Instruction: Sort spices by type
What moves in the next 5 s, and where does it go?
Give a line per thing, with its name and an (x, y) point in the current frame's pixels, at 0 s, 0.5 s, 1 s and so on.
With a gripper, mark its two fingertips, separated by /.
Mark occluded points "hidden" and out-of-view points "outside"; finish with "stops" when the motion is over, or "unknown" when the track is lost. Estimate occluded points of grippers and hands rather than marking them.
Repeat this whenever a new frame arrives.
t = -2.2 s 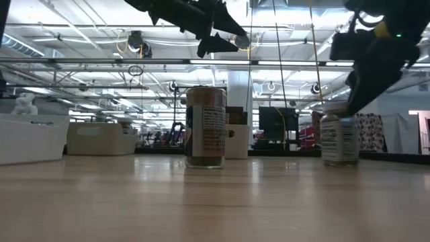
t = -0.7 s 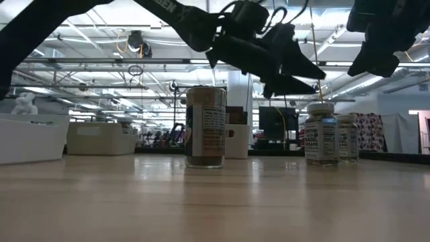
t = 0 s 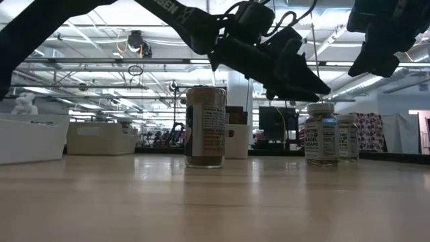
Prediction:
white-capped bagel sesame seasoning jar: (321, 134) (321, 134) (321, 134) (321, 134) (286, 113) (243, 85) (199, 58) (159, 73) (121, 99) (106, 113) (108, 119)
robot's left gripper: (318, 99)/(329, 92) (323, 113)/(335, 108) (320, 116)/(332, 111) (320, 117)/(329, 114) (314, 101)/(324, 96) (265, 52)/(275, 43) (202, 44)/(212, 39) (142, 59)/(152, 56) (112, 92)/(124, 92) (108, 101)/(121, 101) (108, 114)/(120, 115)
robot's right gripper: (351, 74)/(351, 74) (351, 74)/(351, 74) (352, 74)/(352, 74) (351, 75)/(351, 75) (351, 75)/(351, 75) (351, 74)/(351, 74) (345, 67)/(345, 67) (343, 63)/(343, 63) stops

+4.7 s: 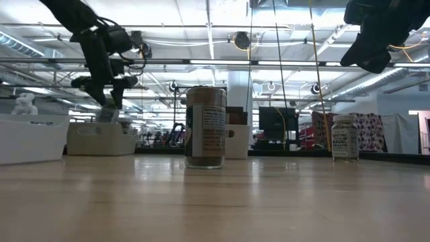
white-capped bagel sesame seasoning jar: (107, 116) (109, 120) (111, 127) hidden hidden hidden hidden hidden hidden hidden hidden
robot's left gripper: (108, 108)/(121, 108) (111, 111)/(122, 113) (112, 115)/(123, 117) (111, 116)/(126, 118) (113, 116)/(128, 118) (115, 96)/(130, 98) (106, 110)/(120, 110) (92, 129)/(107, 132) (85, 143)/(101, 146) (87, 145)/(98, 147) (85, 136)/(96, 137)

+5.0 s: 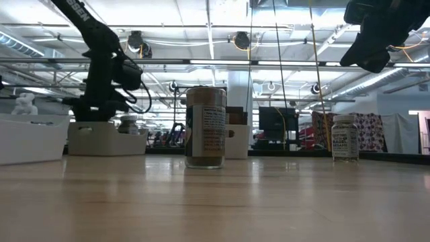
white-capped bagel sesame seasoning jar: hidden (109, 117) (123, 90) (139, 68) (152, 55) (166, 44) (186, 40) (198, 40) (201, 39) stops
robot's left gripper: (85, 136)/(96, 137) (94, 112)/(104, 114) (104, 87)/(113, 86) (127, 66)/(136, 60) (136, 56)/(145, 49) (149, 47)/(158, 36) (167, 43)/(176, 29) (182, 43)/(190, 27) (182, 43)/(191, 26) (182, 42)/(191, 25) (182, 40)/(191, 23)
robot's right gripper: (343, 64)/(343, 64) (343, 63)/(343, 63) (336, 53)/(336, 53) (320, 39)/(320, 39) (314, 32)/(314, 32) (284, 28)/(283, 30) (250, 28)/(249, 26) (228, 28)/(227, 24) (220, 40)/(217, 31) (219, 41)/(216, 29) (216, 39)/(213, 24)

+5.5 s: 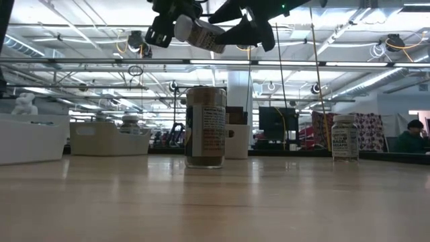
white-capped bagel sesame seasoning jar: (201, 34) (201, 37) (202, 38) (204, 39) (202, 35) (204, 38) (214, 7) (217, 1) stops
robot's left gripper: (183, 38)/(192, 21) (183, 38)/(192, 20) (185, 38)/(193, 20) (189, 40)/(196, 23) (187, 40)/(194, 25) (182, 20)/(182, 3) outside outside outside outside outside
robot's right gripper: (216, 42)/(212, 24) (212, 49)/(208, 33) (211, 47)/(209, 37) (211, 46)/(210, 39) (211, 45)/(209, 39) (211, 45)/(211, 45) outside/(214, 5) outside stops

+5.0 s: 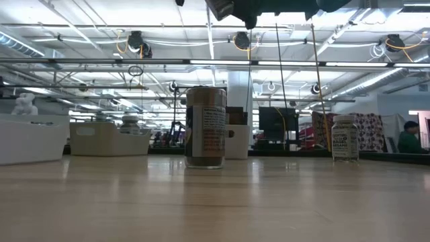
white-capped bagel sesame seasoning jar: (217, 3) (217, 2) (201, 14) (159, 44) (130, 67) (123, 89) (112, 106) (114, 117) (125, 120) (129, 125) (125, 131)
robot's left gripper: outside outside outside (161, 39)/(158, 33) (138, 62)/(134, 61) (133, 84)/(129, 82) (123, 105)/(117, 103) (123, 115)/(117, 112) (135, 116)/(129, 114) (136, 120)/(131, 118) (132, 124)/(126, 123)
robot's right gripper: outside/(216, 1) outside outside/(223, 10) outside/(237, 9) outside/(238, 13) (237, 2)/(239, 20) (238, 6)/(240, 24) (239, 10)/(241, 27) stops

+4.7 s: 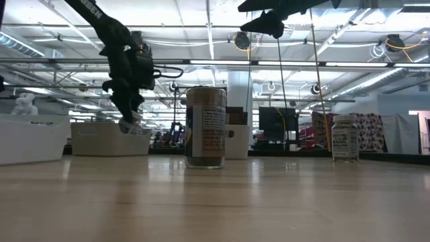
white-capped bagel sesame seasoning jar: (128, 128) (124, 132) (118, 135) (119, 135) (118, 135) (117, 135) (115, 135) (115, 135) hidden hidden hidden
robot's left gripper: (135, 123)/(130, 121) (130, 125)/(124, 123) (127, 122)/(121, 120) (125, 119)/(121, 116) (123, 119)/(121, 117) (122, 121)/(121, 120) (116, 121)/(119, 121) (114, 121)/(120, 121) (120, 117)/(127, 116) (122, 117)/(128, 115) (130, 116)/(127, 115)

